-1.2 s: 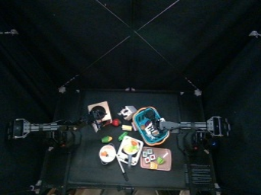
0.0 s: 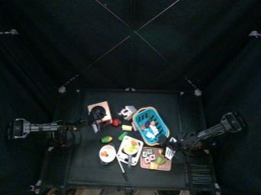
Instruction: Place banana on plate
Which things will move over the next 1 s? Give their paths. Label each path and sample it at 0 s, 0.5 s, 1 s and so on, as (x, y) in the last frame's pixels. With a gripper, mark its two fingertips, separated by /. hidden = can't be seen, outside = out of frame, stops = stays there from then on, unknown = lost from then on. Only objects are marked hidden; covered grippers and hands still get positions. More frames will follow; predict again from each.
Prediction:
robot's left gripper: (107, 115)/(110, 123) (107, 114)/(110, 123) (103, 110)/(107, 118)

